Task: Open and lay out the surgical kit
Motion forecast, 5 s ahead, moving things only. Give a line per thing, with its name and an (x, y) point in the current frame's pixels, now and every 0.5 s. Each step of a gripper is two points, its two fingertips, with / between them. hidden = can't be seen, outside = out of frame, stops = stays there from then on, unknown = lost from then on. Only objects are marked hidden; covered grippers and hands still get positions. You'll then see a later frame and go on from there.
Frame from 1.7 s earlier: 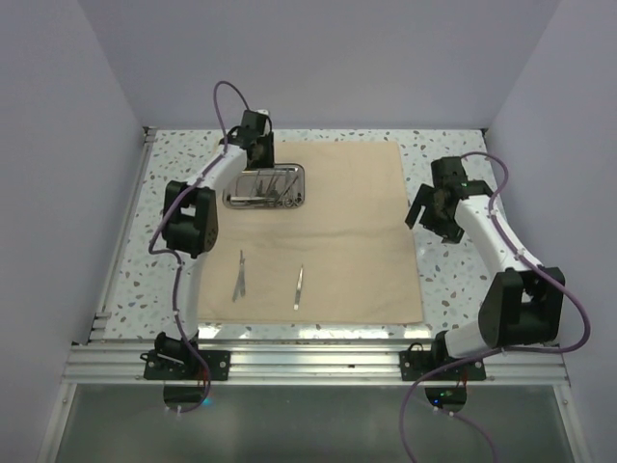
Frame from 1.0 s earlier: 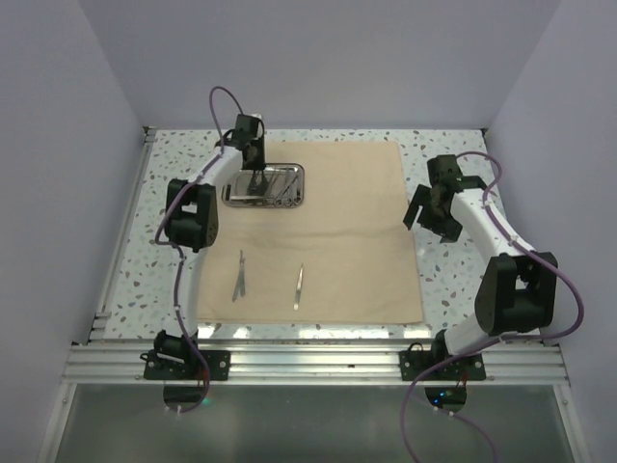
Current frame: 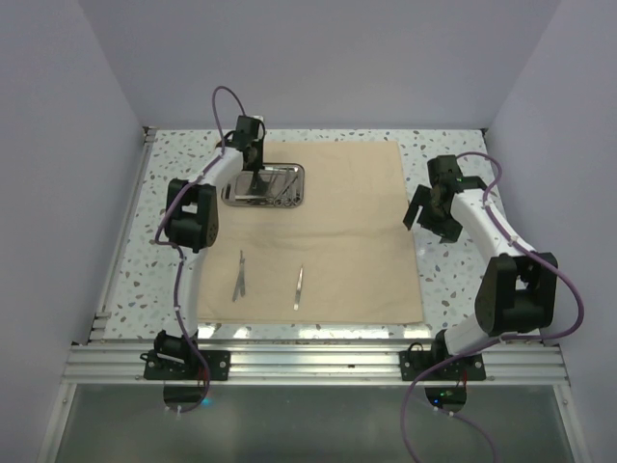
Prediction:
steel scalpel handle: (255, 181) (251, 165) (243, 179) (239, 250) (246, 273) stops
thin steel tweezers: (253, 200) (253, 200) (253, 200) (253, 200) (253, 200) (253, 200) (253, 200) (253, 200) (255, 200) (262, 200) (271, 179)
robot's left gripper: (256, 169)/(256, 169) (255, 157)/(255, 157) (243, 155)/(243, 155) (243, 229)/(243, 229) (242, 245)/(255, 244) (259, 191)/(267, 193) (262, 188)/(273, 192) (261, 194)/(272, 198) (263, 194)/(270, 197) (267, 190)/(267, 191) (270, 174)/(271, 174)
robot's right gripper: (411, 228)/(440, 240) (411, 227)/(441, 239) (410, 229)/(439, 242) (408, 238)/(436, 251) (407, 237)/(436, 250) (408, 239)/(437, 251) stops

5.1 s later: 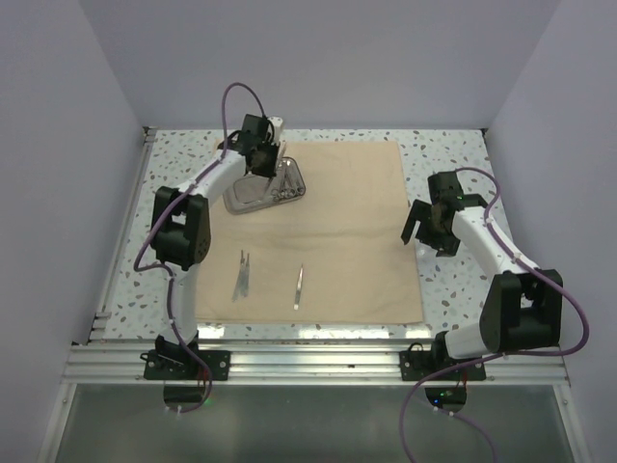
thin steel tweezers: (274, 174) (268, 188) (264, 196) (269, 204) (287, 241) (305, 290) stops
robot's left gripper: (272, 174)/(274, 174) (266, 192)/(273, 193) (264, 202)/(264, 202) (265, 193)/(265, 193) (286, 265)/(286, 265) (298, 275)/(313, 276) (254, 194)/(269, 192) (263, 163)/(277, 164) (265, 170)/(278, 171) (273, 171)/(273, 171) (265, 173)/(265, 173)
robot's right gripper: (407, 243)/(436, 254) (407, 244)/(436, 255) (407, 244)/(436, 256) (406, 243)/(435, 255) (397, 243)/(426, 256) (399, 263)/(429, 277) (405, 256)/(437, 269) (406, 247)/(439, 259) (404, 248)/(437, 258) (402, 245)/(434, 255) (400, 242)/(432, 253)

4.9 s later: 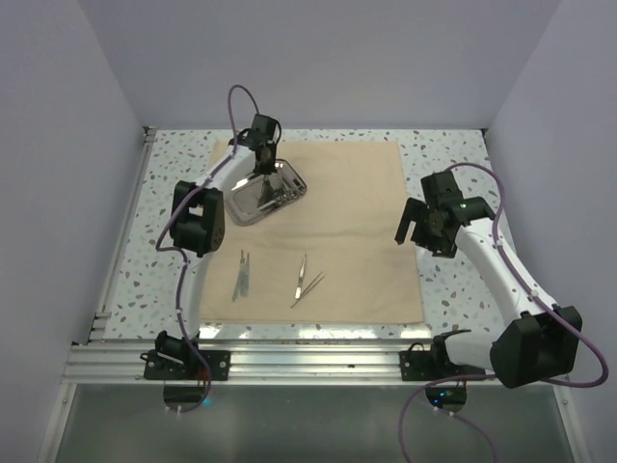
thin steel tweezers: (266, 185) (283, 219) (296, 289) (312, 300) stops
robot's left gripper: (267, 173)/(267, 173) (287, 209)/(287, 209) (299, 281)/(299, 281) (286, 243)/(305, 242) (243, 211)/(257, 208) (244, 182)/(256, 180) (244, 169)/(252, 168) (244, 171)/(259, 169) (224, 174)/(242, 169) (212, 207)/(221, 205) (221, 208)/(223, 207)
robot's right gripper: (401, 242)/(433, 253) (399, 240)/(430, 252) (397, 249)/(428, 261) (397, 243)/(428, 255) (383, 204)/(413, 216) (366, 185)/(395, 194) (341, 167)/(369, 175) (300, 157)/(327, 162) (268, 168)/(293, 173) (269, 174)/(293, 178) (271, 187)/(294, 188)

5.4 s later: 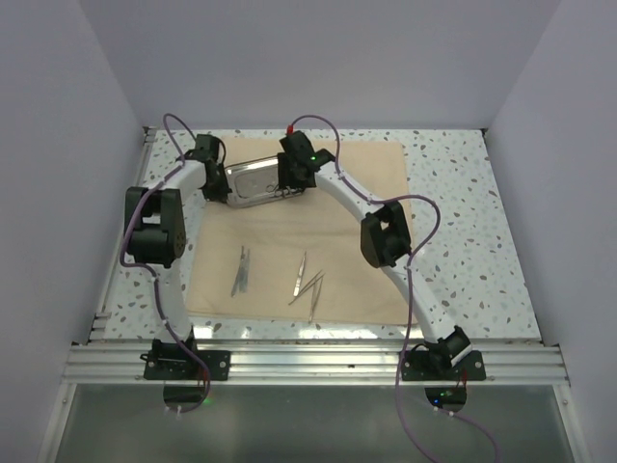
steel scissors: (277, 193) (279, 192) (280, 192) (286, 190) (292, 189) stops
robot's left gripper: (225, 201)/(225, 201) (227, 198)/(227, 198) (228, 198)/(228, 198) (225, 198)/(230, 197) (219, 203)/(235, 199) (202, 200)/(221, 195) (193, 235)/(212, 228) (196, 239)/(214, 233) (197, 242)/(215, 236) stops
robot's right gripper: (284, 186)/(301, 185) (292, 188)/(300, 187) (293, 187)/(302, 186) (308, 162)/(308, 162) (291, 175)/(313, 174) (298, 173)/(315, 171) (306, 180)/(319, 178) (300, 156)/(315, 155) (294, 174)/(307, 173) (297, 177)/(302, 176) (299, 180)/(302, 179)

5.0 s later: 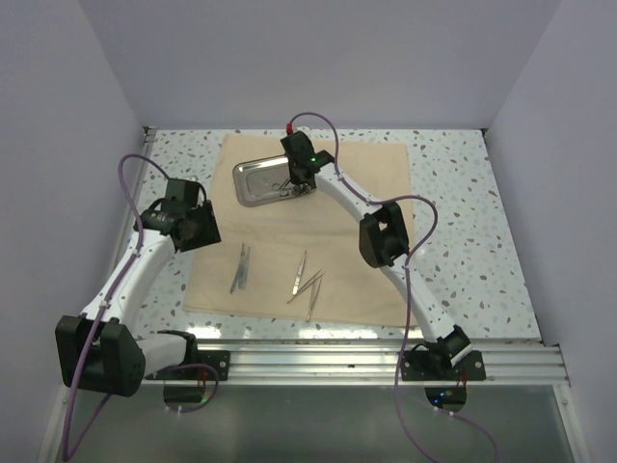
steel scissors: (296, 189) (305, 189) (330, 193) (365, 224) (379, 283) (373, 287) stops
robot's left gripper: (200, 244)/(218, 240) (202, 244)/(219, 239) (201, 242)/(218, 238) (203, 229)/(220, 225) (208, 217)/(225, 214) (219, 218)/(237, 217) (218, 232)/(235, 231) (214, 250)/(231, 248) (212, 253)/(229, 251) (211, 255)/(228, 253) (208, 257)/(226, 255)
robot's right gripper: (299, 180)/(302, 179) (301, 173)/(303, 172) (310, 156)/(313, 156) (358, 216)/(362, 216) (375, 284)/(378, 284) (353, 244)/(379, 245) (280, 154)/(303, 152) (291, 167)/(306, 167) (294, 170)/(305, 169) (301, 173)/(302, 173) (298, 173)/(300, 173)

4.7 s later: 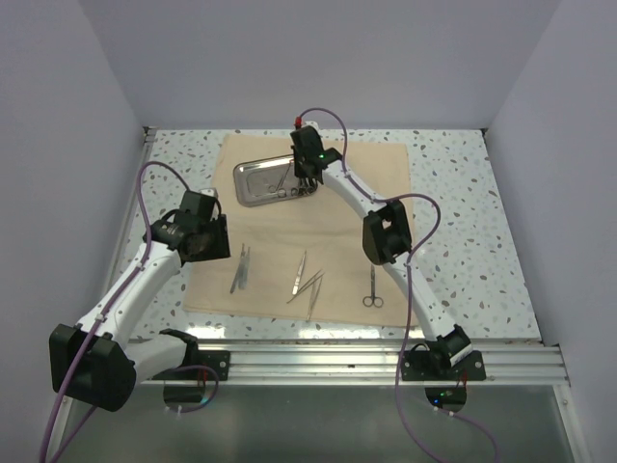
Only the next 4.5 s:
beige cloth: (308, 229) (308, 229) (308, 229) (308, 229) (308, 229) (312, 230) (317, 232) (325, 234) stops
steel tray: (276, 179) (276, 179) (276, 179) (276, 180) (275, 181) (283, 181) (297, 181) (312, 182) stops
steel scalpel handle: (246, 268) (246, 268) (246, 268) (246, 268) (246, 268) (248, 267) (252, 264) (257, 261) stops
steel scalpel handle: (238, 272) (238, 272) (238, 272) (238, 272) (238, 272) (240, 270) (244, 267) (249, 263) stops
steel scalpel handle: (242, 266) (242, 266) (242, 266) (242, 266) (242, 266) (244, 265) (248, 262) (254, 258) stops
steel scissors: (373, 287) (373, 287) (373, 287) (373, 287) (373, 287) (375, 290) (377, 295) (380, 301) stops
ring-handled steel forceps: (282, 179) (282, 180) (281, 180) (281, 180) (278, 182) (285, 183) (299, 185) (314, 186) stops
ring-handled steel forceps: (300, 180) (299, 181) (297, 181) (297, 181) (295, 182) (306, 183) (323, 183) (336, 184) (334, 185) (329, 186)
robot's left gripper: (210, 256)/(228, 253) (208, 256)/(226, 254) (206, 256)/(224, 253) (203, 262)/(220, 259) (203, 264)/(220, 260) (202, 265)/(219, 261) (203, 265)/(221, 260) (214, 253)/(231, 249) (224, 243)/(240, 239) (222, 246)/(238, 243)
robot's right gripper: (300, 173)/(302, 173) (296, 173)/(298, 173) (294, 158)/(296, 158) (288, 163)/(296, 163) (286, 178)/(293, 176) (302, 176)/(305, 175) (325, 176)/(327, 175) (341, 179)/(350, 178) (336, 183)/(345, 181) (332, 183)/(334, 183)

